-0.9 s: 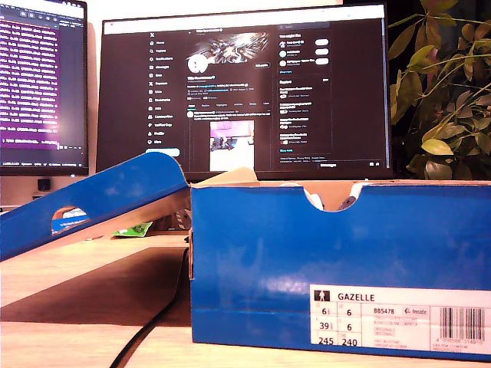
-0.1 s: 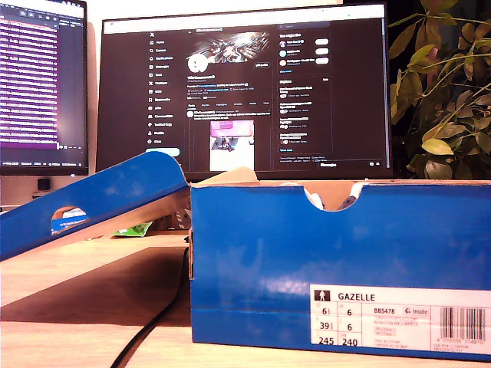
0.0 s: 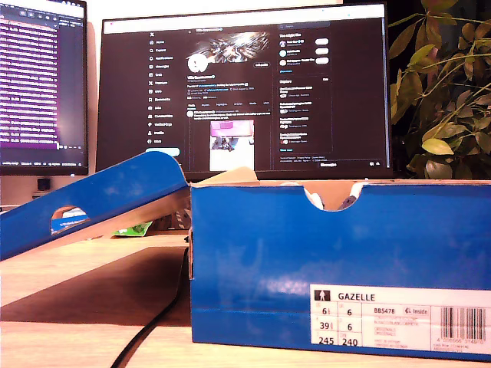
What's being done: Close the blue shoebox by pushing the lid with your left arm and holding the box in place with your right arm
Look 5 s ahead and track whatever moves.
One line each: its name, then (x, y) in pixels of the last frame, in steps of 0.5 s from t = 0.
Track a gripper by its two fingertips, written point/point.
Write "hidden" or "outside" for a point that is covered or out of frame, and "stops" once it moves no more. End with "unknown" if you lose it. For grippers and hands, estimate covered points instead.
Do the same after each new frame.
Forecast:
blue shoebox: (344, 267) (344, 267) (344, 267) (344, 267) (343, 267) (336, 266) stops
blue shoebox lid: (94, 207) (94, 207) (94, 207) (94, 207) (94, 180) (105, 136) (162, 99) (229, 81) (301, 103) (338, 181) (338, 189)
left gripper: outside outside outside outside outside (77, 129)/(89, 124) (118, 73)/(129, 69) (206, 2)/(212, 0) outside (232, 23)/(235, 17) (227, 31)/(230, 26)

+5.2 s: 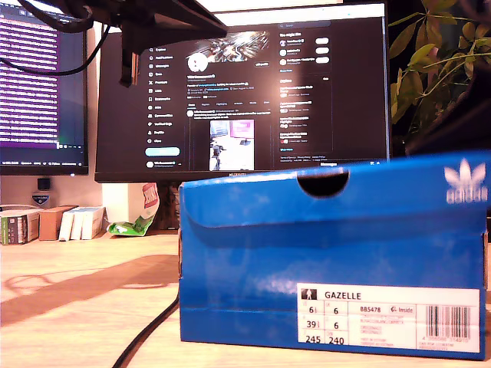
blue shoebox lid: (338, 192) (336, 204) stops
left gripper: (226, 34)/(228, 29) (221, 46)/(223, 42) (174, 10)/(177, 7) (108, 47)/(111, 42) (53, 64)/(57, 58) (15, 59)/(19, 53) (3, 43)/(7, 38) outside outside outside outside
right gripper: (405, 152)/(408, 145) (403, 148)/(402, 140) (411, 63)/(410, 56) outside outside outside outside outside outside outside outside

